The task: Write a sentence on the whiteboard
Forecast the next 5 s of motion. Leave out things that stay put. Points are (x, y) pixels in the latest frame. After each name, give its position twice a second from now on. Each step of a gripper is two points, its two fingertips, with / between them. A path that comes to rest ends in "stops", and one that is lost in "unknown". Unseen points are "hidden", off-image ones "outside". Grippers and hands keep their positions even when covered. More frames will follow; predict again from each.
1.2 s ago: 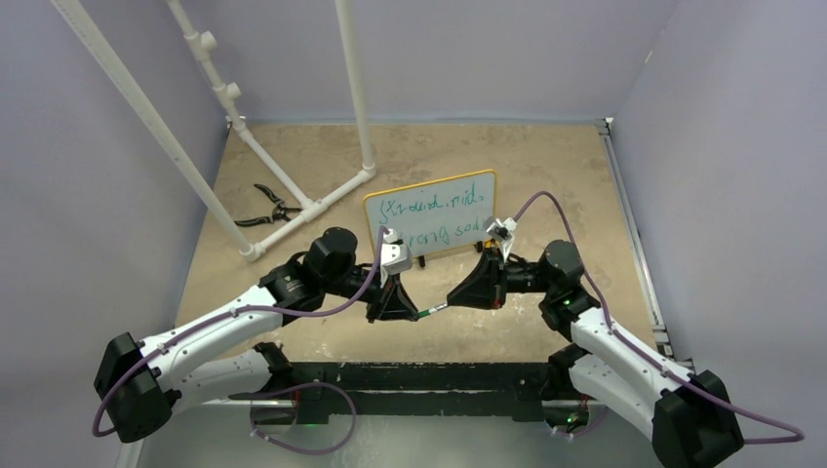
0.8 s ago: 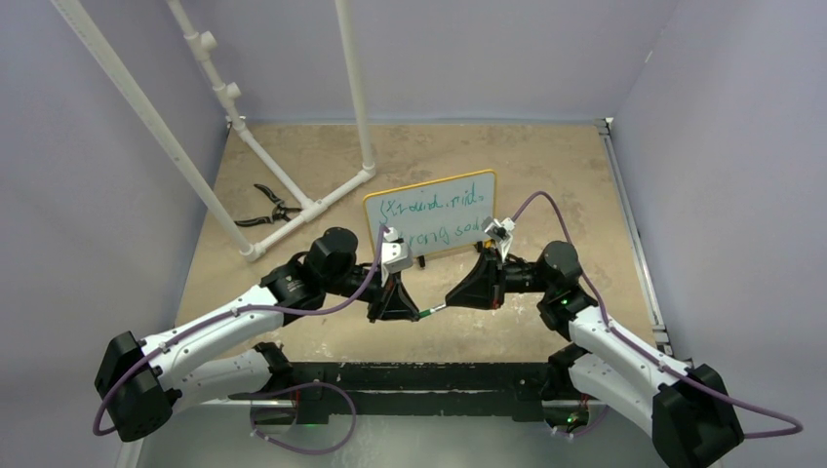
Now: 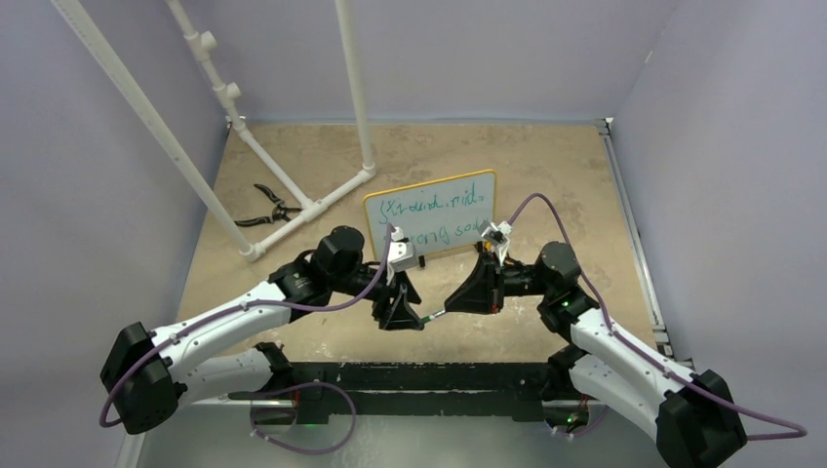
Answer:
white marker with green cap: (439, 314) (439, 311) (438, 309) (427, 315) (424, 313) (425, 310) (428, 303) (432, 288) (421, 296) (419, 308) (419, 308)
robot's left gripper: (423, 303)/(424, 325) (425, 317)/(426, 325) (426, 318)/(426, 320) (417, 327)/(417, 329) (414, 324)/(415, 327) (416, 325)/(417, 327) (419, 314)/(419, 316) (419, 305)/(420, 308) (404, 309)/(408, 313) (387, 273)/(406, 289) (335, 180)/(369, 187)
robot's right gripper: (445, 305)/(444, 304) (444, 304)/(444, 303) (443, 301)/(443, 299) (428, 307)/(428, 305) (424, 305)/(423, 303) (420, 303)/(420, 301) (419, 300)/(421, 293) (438, 269)/(456, 250) (468, 237)/(498, 235) (487, 227)/(521, 232) (504, 220)/(541, 225)

